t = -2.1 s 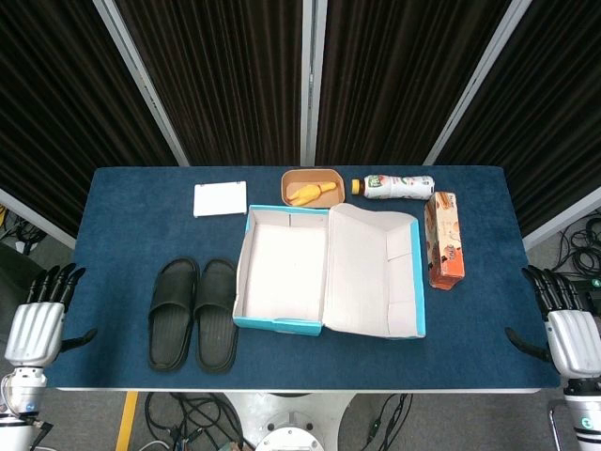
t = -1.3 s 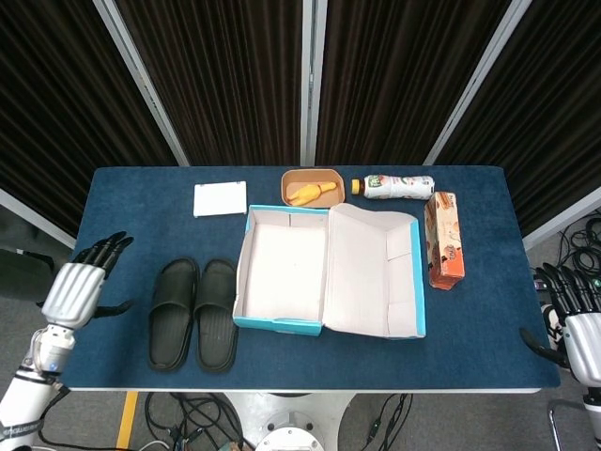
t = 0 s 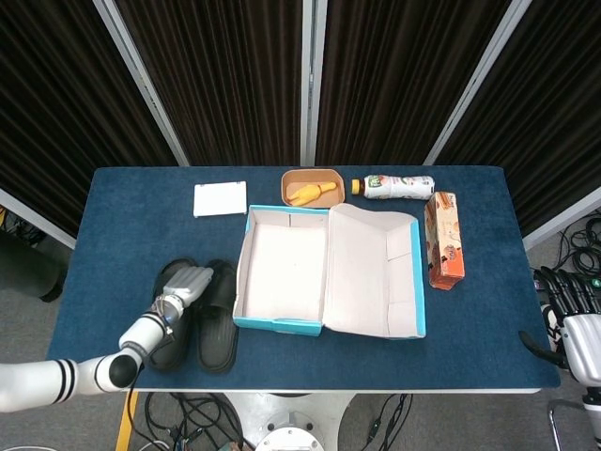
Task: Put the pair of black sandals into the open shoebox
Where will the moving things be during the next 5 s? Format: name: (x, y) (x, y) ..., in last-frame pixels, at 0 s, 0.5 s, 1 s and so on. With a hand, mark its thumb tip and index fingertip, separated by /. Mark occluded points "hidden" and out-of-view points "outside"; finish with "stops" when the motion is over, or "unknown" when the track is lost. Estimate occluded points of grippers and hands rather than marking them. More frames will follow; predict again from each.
black sandal: (216, 313) (217, 311) (199, 279) (233, 243) (292, 242) (301, 254) (307, 264) (309, 270) stops
left robot hand: (210, 303)/(228, 267) (210, 300)/(222, 266) (185, 273)/(194, 231) (218, 242)/(220, 193) (277, 241)/(281, 193) (286, 251)/(292, 207) (293, 263)/(300, 219) (294, 269)/(300, 228) (294, 272)/(304, 221) (285, 270)/(293, 213) (240, 281)/(248, 226)
right robot hand: (520, 332)/(535, 271) (518, 332)/(533, 271) (515, 329)/(528, 269) (521, 325)/(534, 264) (526, 320)/(539, 258) (525, 319)/(538, 257) (524, 319)/(537, 257) (526, 319)/(539, 258) (524, 320)/(538, 259) (523, 321)/(537, 259) (521, 320)/(533, 258)

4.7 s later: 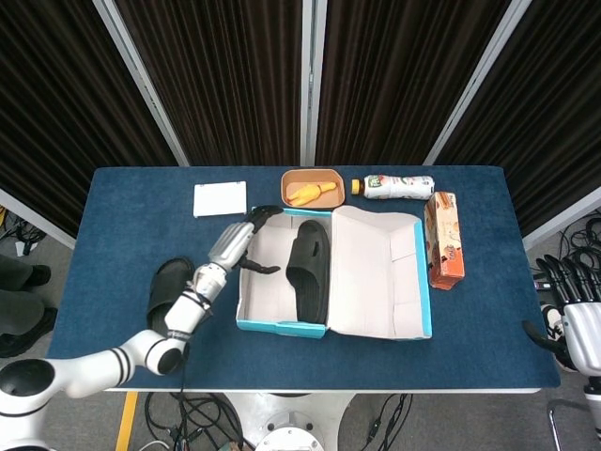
black sandal: (172, 312) (172, 312) (172, 312) (173, 314) (184, 283) (231, 248) (269, 246) (280, 258) (281, 265) stops
left robot hand: (280, 269)/(284, 210) (214, 289)/(224, 237) (163, 305)/(176, 259) (165, 305)/(172, 267) (172, 277)/(174, 241) (215, 245)/(218, 206) (252, 245)/(260, 203) (264, 258)/(272, 216) (266, 264)/(272, 224) (265, 269)/(272, 225) (263, 272)/(274, 219)

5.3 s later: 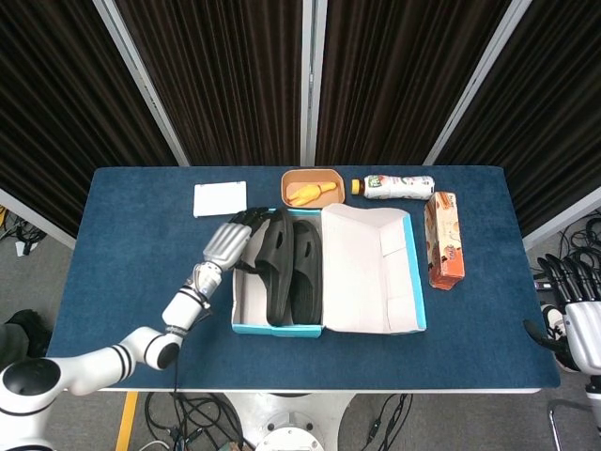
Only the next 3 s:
left robot hand: (262, 272)/(275, 214) (259, 258)/(270, 217) (267, 261)/(286, 215) (263, 266)/(280, 224) (253, 259)/(266, 221) (177, 243)/(180, 215) (100, 260)/(96, 230)

